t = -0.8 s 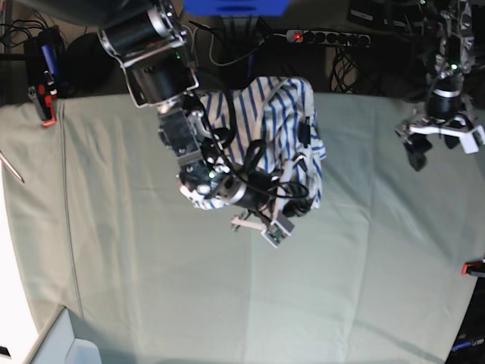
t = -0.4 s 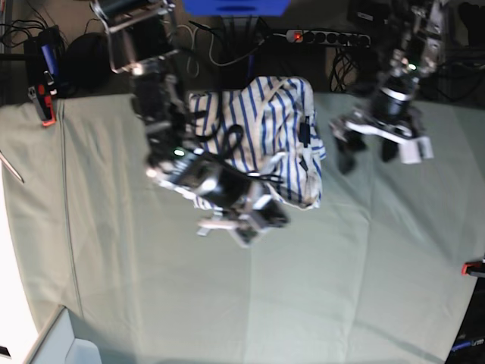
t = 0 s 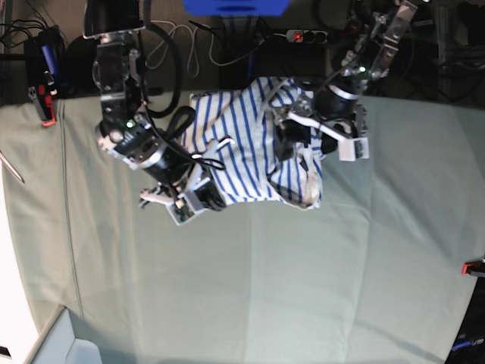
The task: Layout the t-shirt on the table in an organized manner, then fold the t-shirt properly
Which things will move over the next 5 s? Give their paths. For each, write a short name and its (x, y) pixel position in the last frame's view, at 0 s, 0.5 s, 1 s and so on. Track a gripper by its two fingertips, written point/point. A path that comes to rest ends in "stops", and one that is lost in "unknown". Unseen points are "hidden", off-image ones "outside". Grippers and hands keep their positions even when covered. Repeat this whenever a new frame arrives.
blue and white striped t-shirt: (257, 146) (253, 146) (234, 150) (215, 154) (197, 158) (194, 161) (194, 164) stops
robot's left gripper: (323, 152)/(285, 157) (311, 150)/(274, 157) (288, 163)/(282, 163) (256, 202)/(251, 199) (192, 189)/(190, 182) (184, 209)/(178, 180) (186, 241)/(177, 210) (369, 258)/(344, 250) (319, 200)/(318, 200) (251, 198)/(251, 198) (225, 212)/(225, 211)
robot's right gripper: (223, 205)/(222, 206) (207, 193)/(205, 194) (165, 201)/(164, 202) (130, 189)/(129, 190) (109, 178)/(108, 178) (109, 173)/(107, 174) (112, 173)/(110, 173) (207, 160)/(206, 161) (228, 135)/(227, 136) (203, 136)/(201, 137) (185, 129)/(183, 129)

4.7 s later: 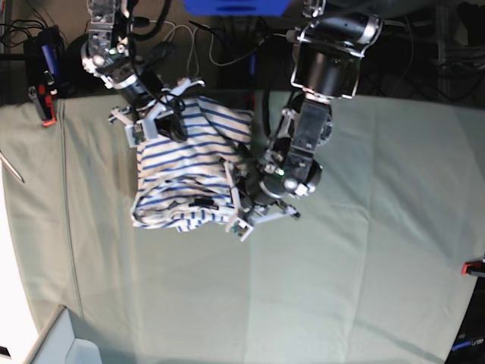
robot's left gripper: (239, 200)/(239, 200) (221, 229)/(221, 229) (269, 264)/(269, 264) (408, 173)/(408, 173) (422, 162)/(422, 162) (423, 172)/(423, 172) (423, 176)/(423, 176) (421, 176)/(421, 176) (416, 174)/(416, 174) (414, 153)/(414, 153) (379, 102)/(379, 102)
robot's right gripper: (185, 136)/(184, 137) (186, 127)/(184, 127) (157, 155)/(156, 155) (227, 197)/(225, 198) (233, 186)/(217, 195) (219, 179)/(216, 181) (209, 197)/(208, 198) (176, 192)/(174, 193) (162, 212)/(160, 212) (164, 204)/(162, 204) (123, 154)/(121, 154)

